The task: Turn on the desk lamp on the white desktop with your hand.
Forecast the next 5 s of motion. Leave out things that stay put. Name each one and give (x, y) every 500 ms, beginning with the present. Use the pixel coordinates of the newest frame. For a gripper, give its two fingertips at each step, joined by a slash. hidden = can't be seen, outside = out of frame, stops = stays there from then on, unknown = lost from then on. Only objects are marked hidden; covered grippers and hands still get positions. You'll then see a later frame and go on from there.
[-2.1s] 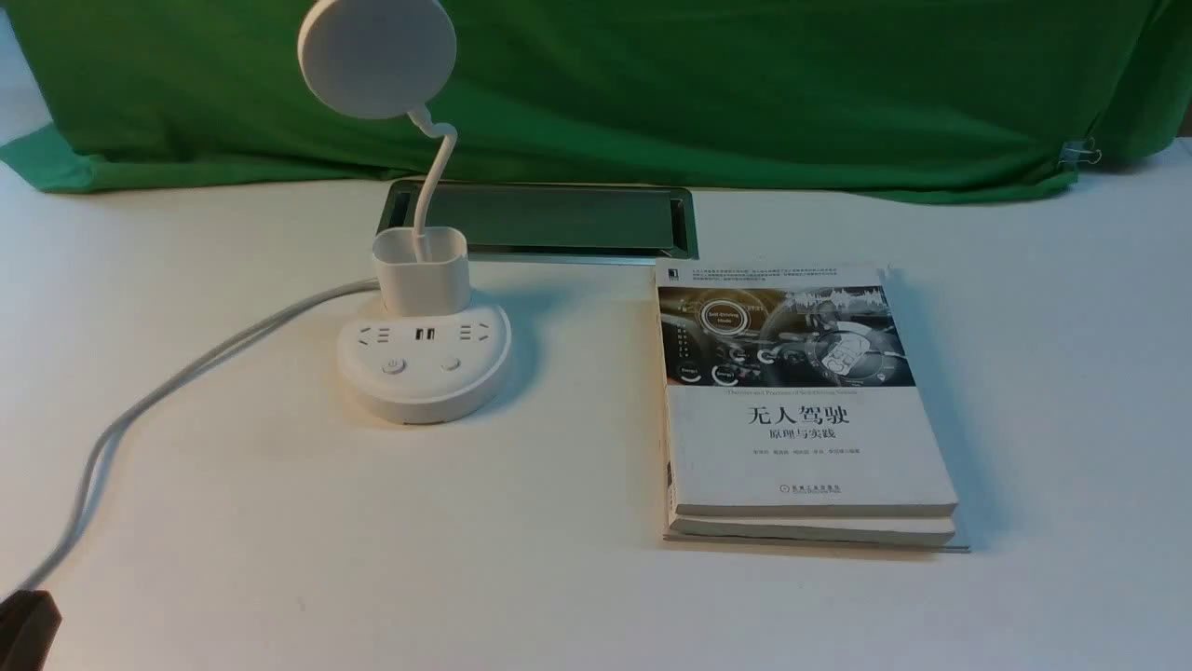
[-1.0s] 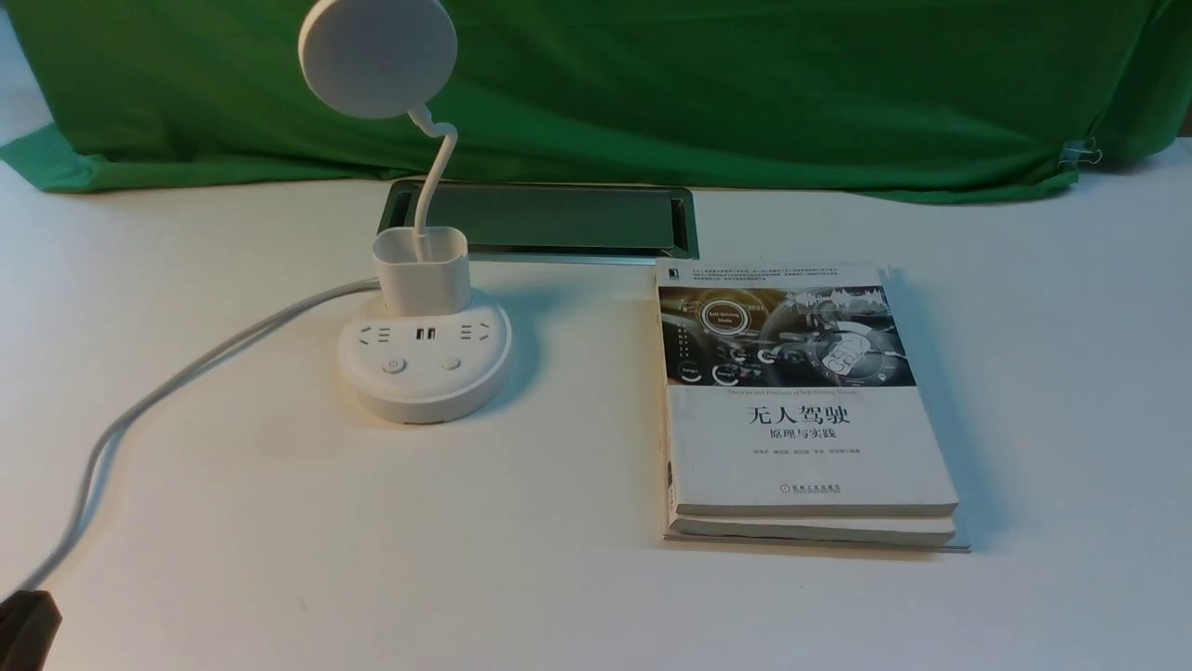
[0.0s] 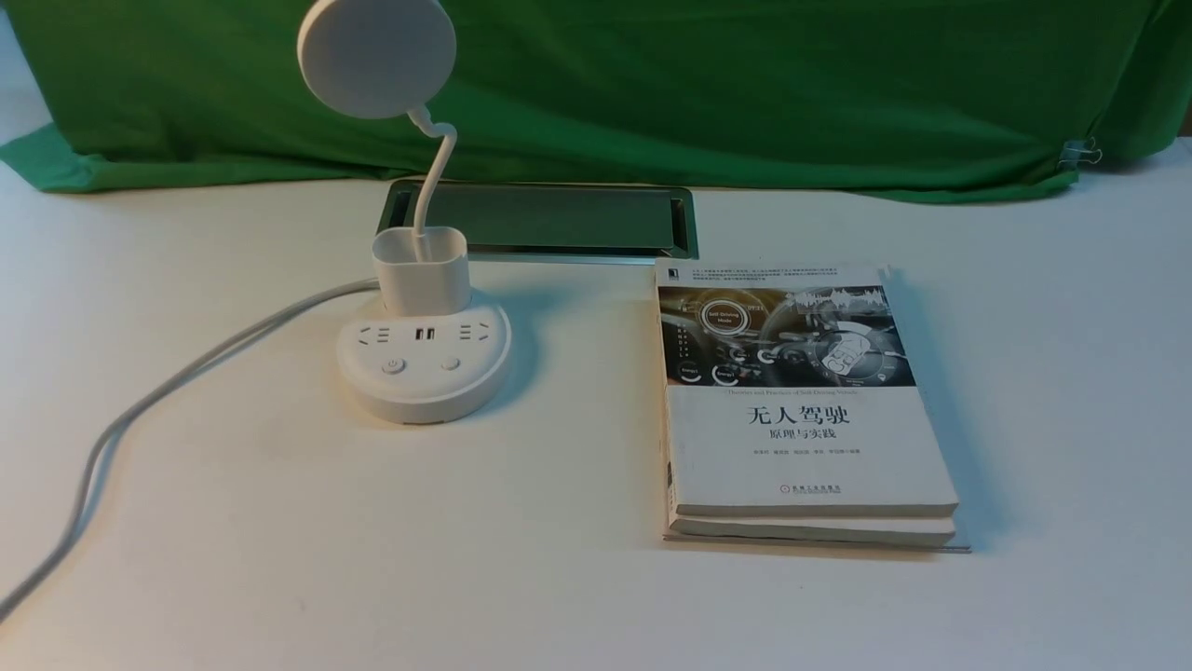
robot's left gripper: outside outside (401, 450)/(404, 450) (460, 319)/(462, 319) (462, 321)/(465, 322) (464, 327)/(466, 328) (458, 331)/(461, 332) (464, 346)/(467, 347) (463, 362)/(465, 363) (458, 332)/(461, 333) (458, 335)/(461, 335)

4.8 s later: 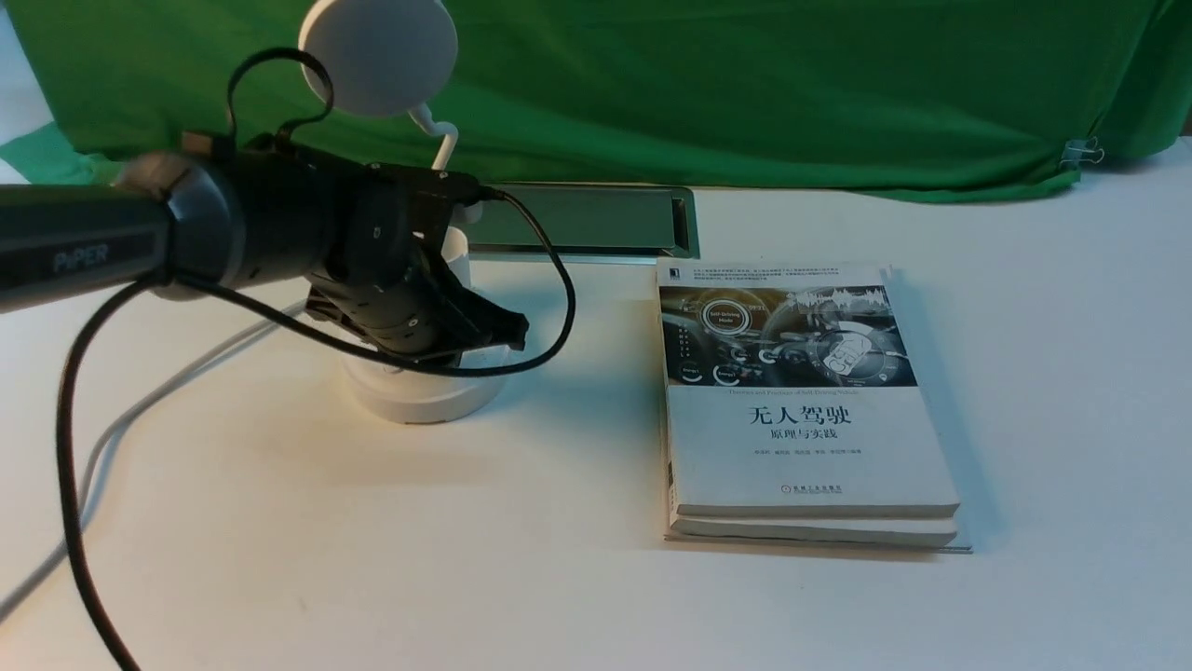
robot's left gripper: (462, 333)/(465, 333) (460, 334)/(462, 335) (465, 305)/(468, 306) (468, 331)/(470, 331) (468, 331)/(471, 331) (520, 403)/(523, 404) (296, 353)/(300, 356) (253, 503)/(257, 507) outside (51, 593)/(56, 593) (52, 593)/(57, 593)

